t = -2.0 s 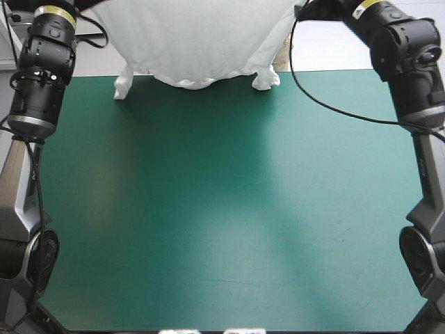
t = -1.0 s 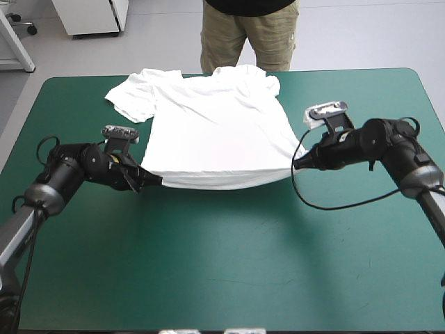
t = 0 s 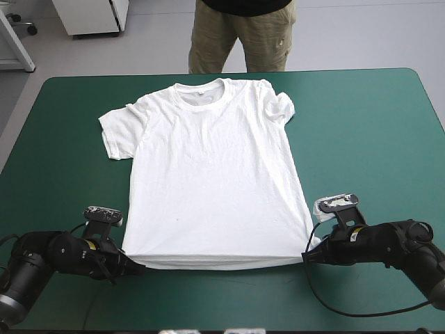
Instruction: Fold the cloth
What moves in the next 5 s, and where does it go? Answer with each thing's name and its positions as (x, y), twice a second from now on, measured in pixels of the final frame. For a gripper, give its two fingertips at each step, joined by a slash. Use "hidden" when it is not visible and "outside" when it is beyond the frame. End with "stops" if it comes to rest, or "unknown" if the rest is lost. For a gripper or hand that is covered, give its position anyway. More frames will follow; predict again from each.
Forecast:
white t-shirt: (211, 177) (212, 180) (212, 181) (212, 181) (212, 181) (212, 181) (212, 181) (212, 181) (214, 180) (218, 178) (213, 141)
left gripper: (127, 257)/(126, 260) (141, 255)/(128, 274) (127, 181)/(112, 183) (139, 152)/(136, 173) (143, 154)/(141, 170) (145, 160)/(144, 164) (145, 160)/(144, 164) (145, 160)/(144, 164) (140, 153)/(140, 156) (132, 137)/(131, 141) (111, 85)/(110, 88)
right gripper: (318, 247)/(318, 250) (320, 237)/(324, 257) (329, 175)/(322, 198) (316, 177)/(309, 196) (316, 176)/(309, 196) (315, 170)/(309, 189) (290, 132)/(293, 149) (279, 123)/(283, 138) (281, 121)/(283, 131) (286, 107)/(287, 112) (306, 80)/(306, 84)

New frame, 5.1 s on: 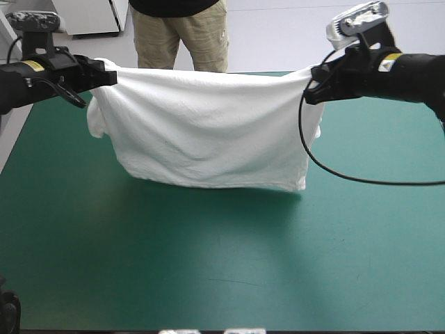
white t-shirt: (210, 125) (229, 151) (207, 139) (209, 72) (219, 111) (223, 150) (224, 169) (224, 173) stops
left gripper: (103, 65)/(103, 68) (77, 86)/(77, 90) (83, 50)/(83, 54) (86, 19)/(87, 22) (122, 108)/(122, 110) (138, 175)/(137, 178) (137, 212)/(136, 215) (135, 182)/(131, 203) (122, 161)/(123, 180) (128, 168)/(128, 181) (128, 169)/(127, 173)
right gripper: (314, 71)/(314, 74) (376, 122)/(377, 126) (350, 86)/(350, 89) (334, 43)/(335, 46) (318, 111)/(318, 114) (314, 168)/(315, 171) (319, 201)/(320, 204) (343, 171)/(341, 192) (360, 153)/(350, 172) (356, 154)/(344, 173) (354, 154)/(342, 172)

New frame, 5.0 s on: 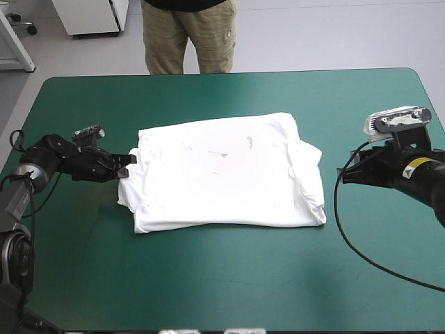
left gripper: (127, 169)/(127, 173) (158, 180)/(157, 184) (182, 180)/(180, 187) (174, 140)/(168, 161) (162, 133)/(155, 157) (159, 129)/(153, 153) (155, 129)/(149, 154) (151, 148)/(145, 172) (147, 179)/(143, 202) (143, 210)/(141, 231) (142, 226)/(141, 230)
right gripper: (354, 154)/(342, 172) (353, 155)/(342, 173) (349, 153)/(341, 172) (328, 139)/(331, 161) (317, 143)/(319, 159) (317, 145)/(319, 152) (292, 150)/(293, 153) (267, 165)/(270, 171) (285, 166)/(288, 180) (301, 168)/(306, 189) (311, 185)/(316, 208)

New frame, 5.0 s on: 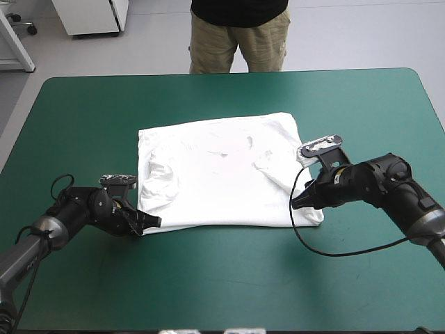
white t-shirt: (226, 173) (226, 173) (226, 173) (226, 174) (225, 180) (223, 181) (221, 167) (217, 162) stops
left gripper: (142, 226)/(141, 230) (143, 226)/(142, 230) (143, 226)/(142, 230) (143, 226)/(142, 230) (137, 226)/(137, 230) (134, 199)/(133, 203) (140, 153)/(140, 157) (138, 143)/(137, 146) (142, 127)/(141, 145) (190, 138)/(189, 142) (209, 160)/(208, 163)
right gripper: (309, 184)/(315, 207) (325, 197)/(331, 221) (319, 206)/(323, 225) (314, 215)/(316, 224) (318, 218)/(318, 222) (320, 192)/(321, 195) (310, 148)/(310, 152) (300, 137)/(300, 141) (306, 103)/(311, 122) (363, 96)/(364, 101) (348, 112)/(349, 126)

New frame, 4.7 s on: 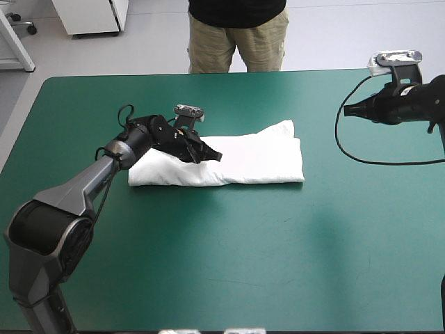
white t-shirt: (219, 160) (219, 160) (219, 160) (219, 160) (219, 160) (209, 158) (183, 157) (179, 161) (175, 164) stops
left gripper: (206, 156)/(204, 159) (211, 163)/(210, 166) (213, 162)/(211, 166) (214, 162)/(212, 166) (214, 162)/(213, 166) (175, 123)/(173, 127) (113, 113)/(113, 117) (115, 117)/(114, 121) (116, 121)/(115, 125) stops
right gripper: (364, 106)/(364, 111) (337, 115)/(339, 137) (314, 128)/(315, 148) (294, 141)/(295, 156) (291, 147)/(291, 152) (258, 139)/(259, 143) (186, 140)/(188, 144) (176, 137)/(181, 148) (169, 135)/(177, 152) (214, 156)/(216, 168) (216, 167)/(217, 172)

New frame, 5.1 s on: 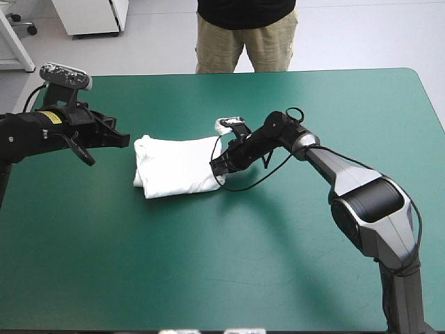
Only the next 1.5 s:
white t-shirt: (179, 166) (278, 156) (344, 161) (384, 165)
right gripper: (218, 168)/(218, 173) (314, 152)/(316, 156) (381, 164)/(382, 168) (422, 173)/(423, 176)

